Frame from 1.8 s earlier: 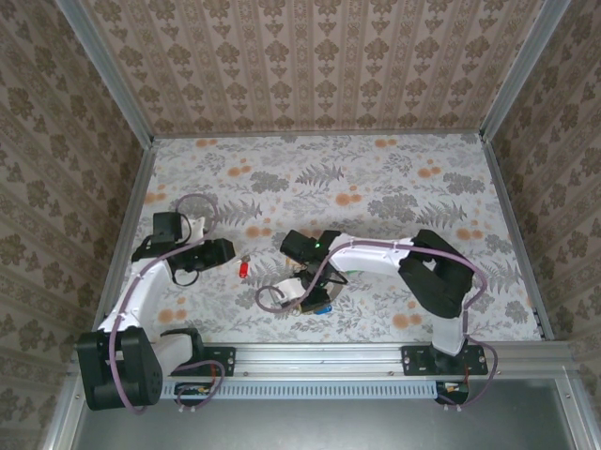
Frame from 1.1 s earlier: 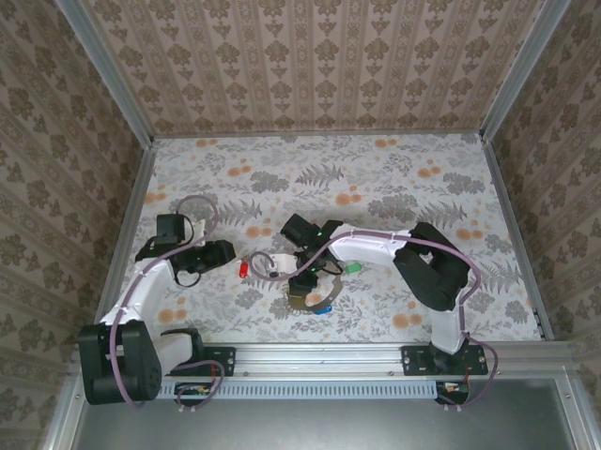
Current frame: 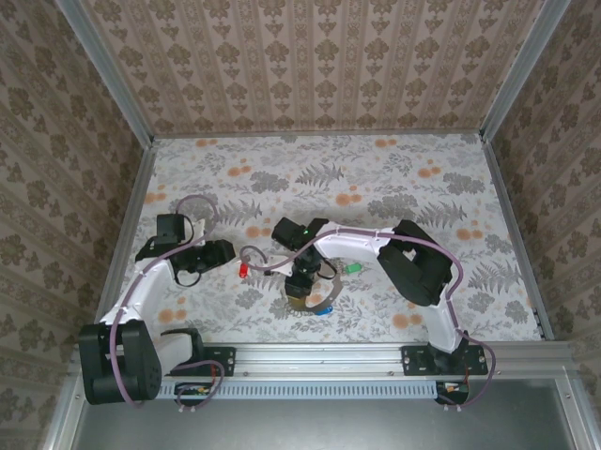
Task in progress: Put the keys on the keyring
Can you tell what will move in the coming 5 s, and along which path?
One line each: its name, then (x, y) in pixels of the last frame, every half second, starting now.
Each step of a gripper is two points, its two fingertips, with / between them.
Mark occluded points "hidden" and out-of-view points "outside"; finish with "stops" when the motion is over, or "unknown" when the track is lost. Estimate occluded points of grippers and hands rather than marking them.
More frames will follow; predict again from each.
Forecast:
robot's left gripper: (222, 258)/(234, 253) (227, 256)/(239, 251) (235, 251)/(247, 250) (221, 256)/(232, 249) (220, 259)/(232, 252) (221, 259)/(232, 252) (221, 259)/(232, 252) (221, 260)/(232, 253) (221, 261)/(232, 254) stops
robot's right gripper: (292, 296)/(293, 294) (296, 295)/(296, 295) (290, 295)/(290, 288) (291, 295)/(294, 287) (287, 297)/(293, 290) (288, 300)/(292, 295) (285, 303)/(291, 296) (287, 311)/(287, 302) (290, 309)/(288, 301) (288, 300)/(284, 290) (286, 304)/(282, 294)

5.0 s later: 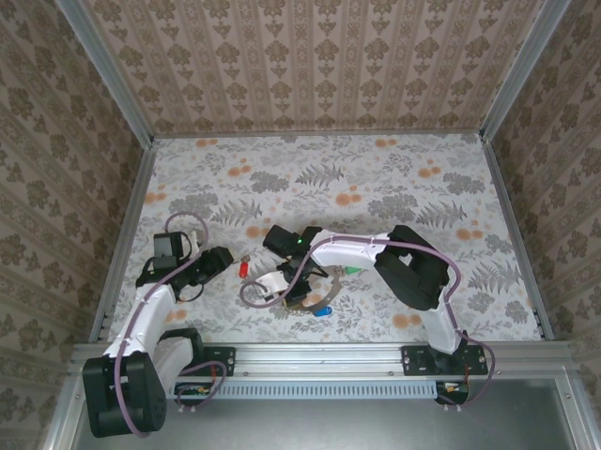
large metal keyring plate: (314, 287) (314, 287) (328, 296) (335, 298) (329, 285) (315, 276) (315, 268) (317, 258) (318, 247) (316, 240) (316, 240)
key with green tag: (351, 268) (351, 268) (365, 288) (374, 304) (356, 309) (323, 304) (316, 301) hidden hidden hidden (328, 271)
key with blue tag: (322, 311) (322, 311) (320, 324) (318, 324) hidden hidden hidden hidden hidden hidden hidden
robot's left gripper: (221, 265)/(231, 258) (221, 265)/(231, 257) (224, 267)/(235, 260) (253, 254)/(265, 253) (301, 255)/(304, 270) (317, 252)/(317, 270) (312, 256)/(313, 261) (312, 254)/(313, 255) (315, 238)/(316, 239) (315, 229)/(316, 230) (315, 229)/(316, 230)
robot's right gripper: (287, 304)/(282, 294) (287, 299)/(284, 294) (297, 295)/(296, 293) (310, 283)/(309, 282) (322, 261)/(322, 260) (323, 256)/(323, 256) (323, 252)/(323, 251) (329, 260)/(330, 244) (329, 255)/(334, 237) (324, 232)/(329, 220) (324, 226)/(328, 218)

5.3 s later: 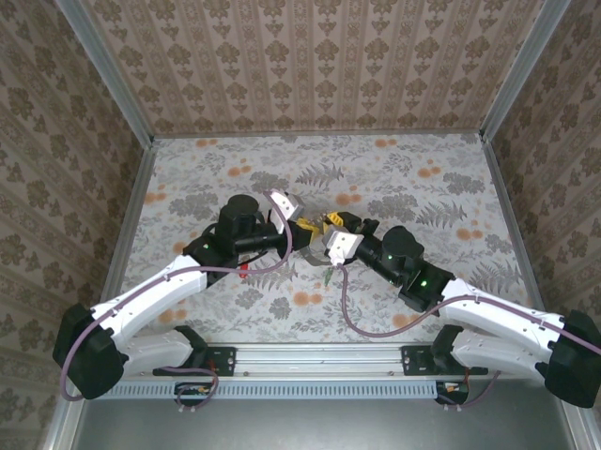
large metal keyring plate: (316, 240) (317, 240) (320, 243) (320, 245) (321, 247) (324, 251) (327, 255) (319, 261) (322, 264) stops
key with green tag: (328, 276) (328, 276) (329, 278) (323, 271) (320, 270) (320, 277) (319, 284) (319, 286) (322, 288) (320, 292) (322, 294)
robot's left gripper: (316, 229)/(317, 230) (317, 229)/(318, 230) (319, 233)/(319, 234) (316, 235)/(317, 236) (313, 235)/(314, 236) (310, 228)/(320, 245) (308, 235)/(312, 246) (316, 241)/(317, 247) (317, 244)/(318, 249) (317, 243)/(318, 251) (318, 250)/(318, 250)
robot's right gripper: (326, 221)/(329, 215) (326, 220)/(329, 215) (323, 221)/(326, 216) (324, 224)/(326, 220) (324, 225)/(326, 223) (334, 224)/(334, 224) (332, 234)/(332, 233) (326, 242)/(326, 241) (325, 246)/(325, 245) stops

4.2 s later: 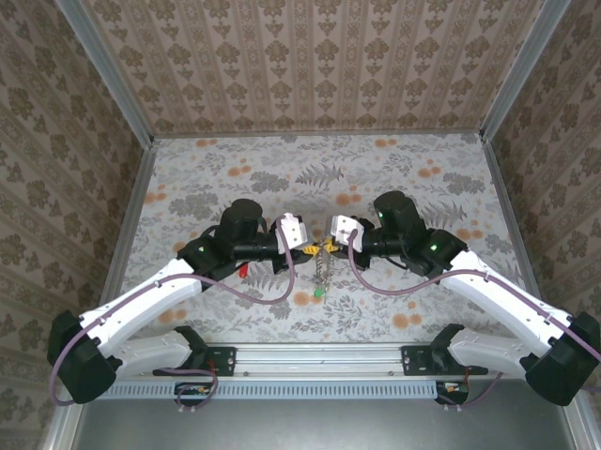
key with green tag: (318, 292) (321, 293) (323, 294) (326, 295) (326, 294) (327, 293) stops

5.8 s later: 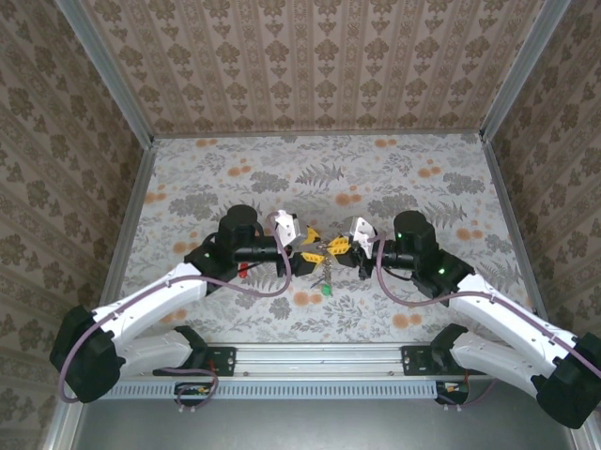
key with blue tag: (319, 282) (333, 287) (316, 288) (314, 289) (312, 288) (306, 283) (314, 288) (316, 292) (311, 291) (315, 288) (320, 289)
robot's left gripper: (320, 240)/(323, 259) (308, 246)/(311, 261) (308, 243)/(312, 257) (316, 241)/(319, 254) (315, 235)/(320, 248) (312, 233)/(316, 246) (312, 245)/(313, 260) (317, 251)/(318, 259) (319, 253)/(319, 260) (318, 256)/(318, 256) (319, 252)/(319, 252)

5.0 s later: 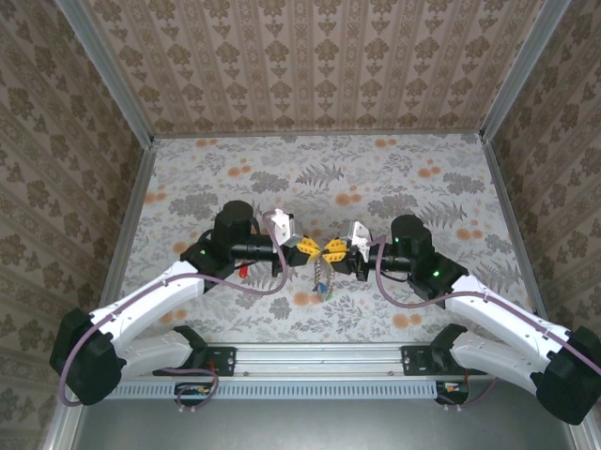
large metal keyring plate: (323, 274) (321, 273) (320, 272) (322, 273) (324, 272) (325, 272) (325, 271) (325, 271) (324, 271) (324, 266) (324, 262)
key with red tag: (244, 266) (244, 266) (244, 266) (244, 266) (244, 266) (244, 267) (244, 267) (244, 268) (261, 257) (285, 249) (307, 243)
key with blue tag: (320, 289) (314, 289) (311, 289) (314, 292) (315, 293) (316, 293) (317, 292) (318, 291) (318, 291) (317, 284) (316, 277)
robot's left gripper: (319, 252)/(319, 252) (318, 254)/(318, 254) (303, 241)/(305, 252) (243, 222)/(264, 227) (229, 264)/(241, 257) (242, 259)/(255, 254) (240, 263)/(257, 261) (243, 264)/(254, 265) (257, 261)/(257, 261) (286, 236)/(287, 236) (304, 242)/(305, 242)
robot's right gripper: (322, 257)/(323, 251) (321, 256)/(321, 255) (324, 254)/(324, 254) (327, 256)/(327, 256) (328, 258)/(328, 258) (327, 257)/(328, 256) (327, 257)/(327, 256) (327, 256)/(327, 256) (326, 255)/(326, 255) (329, 246)/(329, 246) (326, 246)/(326, 245)

